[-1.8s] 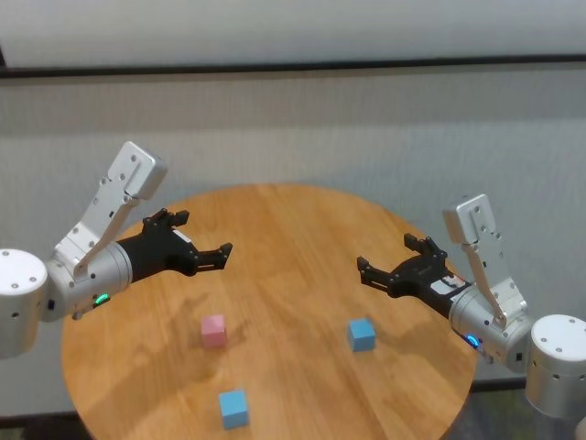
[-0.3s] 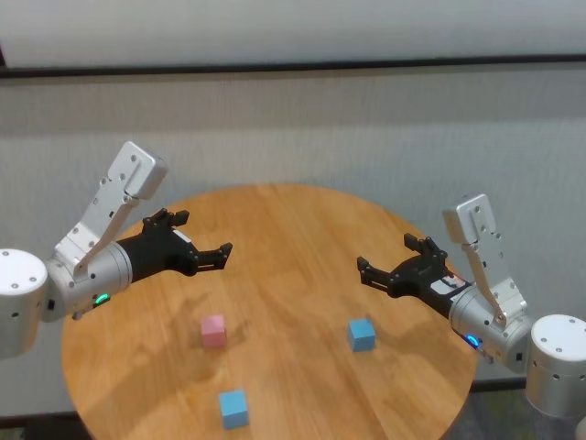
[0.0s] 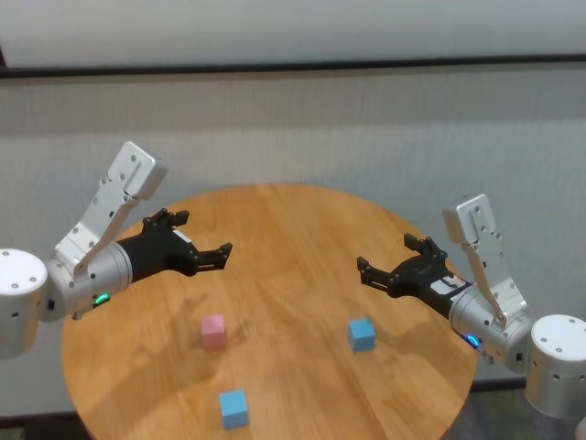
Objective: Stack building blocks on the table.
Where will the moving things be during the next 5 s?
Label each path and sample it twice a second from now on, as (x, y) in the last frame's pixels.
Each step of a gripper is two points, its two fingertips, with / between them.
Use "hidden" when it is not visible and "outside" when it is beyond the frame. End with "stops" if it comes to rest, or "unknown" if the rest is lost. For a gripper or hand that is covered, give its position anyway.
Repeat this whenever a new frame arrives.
robot's left gripper: (190, 205)/(230, 237) (203, 197)/(241, 239) (205, 225)/(238, 274) (212, 277)/(241, 327) (236, 323)/(260, 377) (245, 346)/(265, 402) (242, 347)/(263, 400) (236, 350)/(257, 401) (237, 359)/(257, 410) (239, 363)/(259, 414) (239, 368)/(258, 418)

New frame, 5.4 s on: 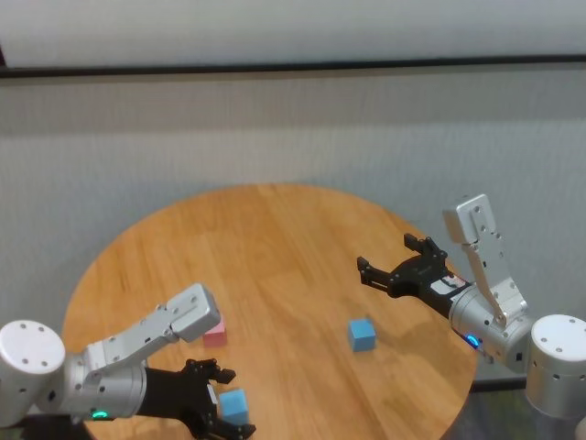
blue cube: (233, 409) (233, 409) (233, 409) (234, 409) (236, 402) (243, 382) (264, 344) (285, 306) (287, 299) (285, 301) (281, 302)
robot's left gripper: (239, 372)/(257, 423) (238, 378)/(255, 429) (237, 379)/(255, 428) (239, 384)/(253, 423) (241, 388)/(250, 413) (249, 363)/(257, 383) (272, 313)/(280, 331) (289, 286)/(299, 303) (291, 285)/(301, 300) (287, 286)/(297, 301) (284, 289)/(294, 304)

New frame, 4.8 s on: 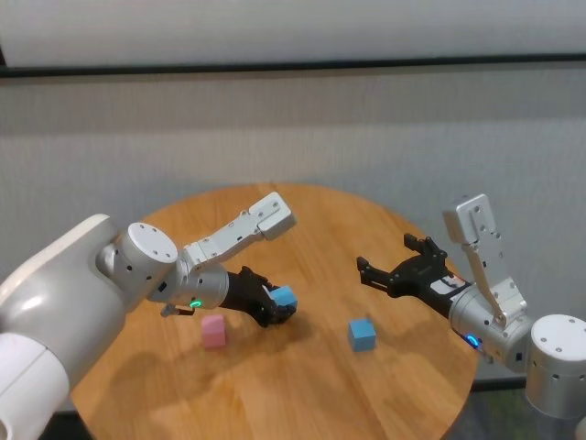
robot's left gripper: (285, 288)/(295, 303) (281, 290)/(291, 305) (277, 289)/(288, 306) (271, 273)/(289, 299) (247, 239)/(275, 275) (216, 239)/(246, 279) (212, 253)/(241, 296) stops
robot's right gripper: (359, 260)/(403, 241) (359, 260)/(403, 241) (359, 260)/(403, 241) (359, 260)/(403, 241) (359, 260)/(403, 241) (359, 260)/(403, 241) (357, 260)/(401, 240) (338, 264)/(384, 244) (333, 276)/(383, 261) (333, 300)/(384, 291) (332, 322)/(383, 315)

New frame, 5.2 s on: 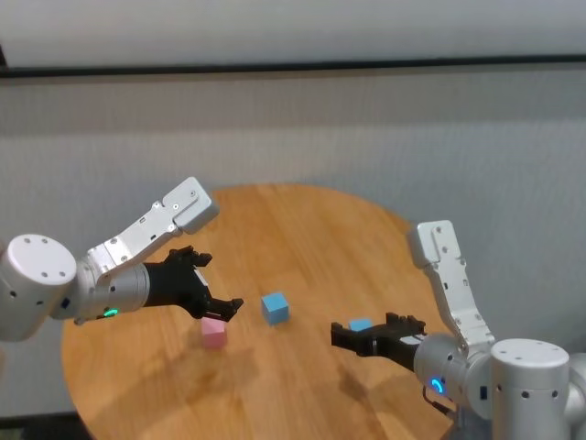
robot's right gripper: (332, 328)/(383, 321) (329, 339)/(379, 330) (329, 342)/(379, 333) (329, 342)/(379, 333) (330, 343)/(380, 333) (330, 343)/(379, 334) (332, 342)/(381, 333) (330, 341)/(379, 331) (329, 341)/(378, 331) stops

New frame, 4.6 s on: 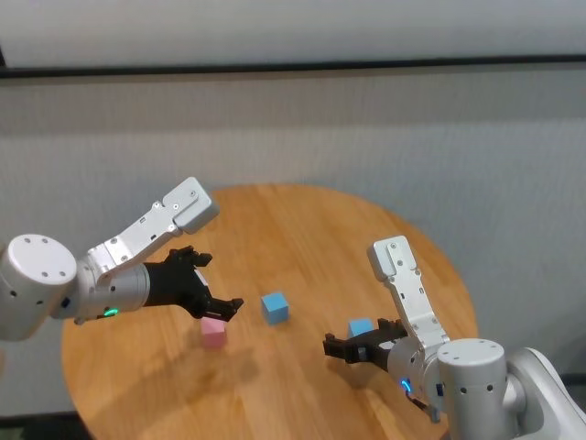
blue cube: (362, 335) (361, 335) (358, 334) (346, 324) (328, 305) (307, 292) (286, 284) (280, 286) (277, 283) (273, 284) (272, 288)
robot's right gripper: (329, 341)/(377, 329) (334, 339)/(374, 329) (342, 337)/(367, 331) (335, 328)/(353, 322) (318, 308)/(335, 301) (295, 295)/(311, 287) (275, 288)/(290, 281) (268, 288)/(283, 281) (265, 286)/(280, 279) (261, 288)/(276, 281) (259, 291)/(274, 284)

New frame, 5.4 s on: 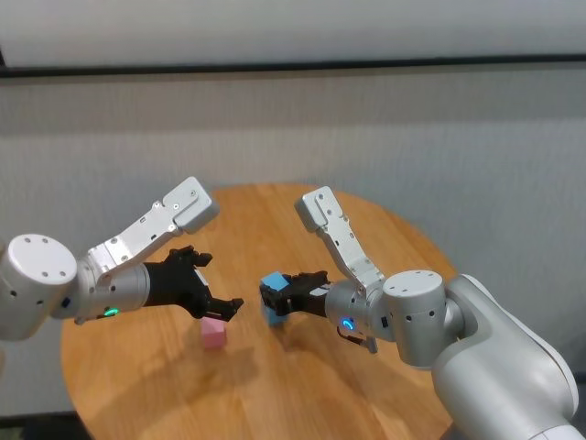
robot's right gripper: (261, 291)/(276, 284) (262, 292)/(277, 285) (263, 293)/(278, 286) (264, 292)/(279, 285) (261, 291)/(277, 283) (259, 290)/(281, 280) (259, 283)/(295, 267) (277, 255)/(320, 239) (324, 242)/(368, 229) (351, 249)/(395, 236) (352, 251)/(396, 238)

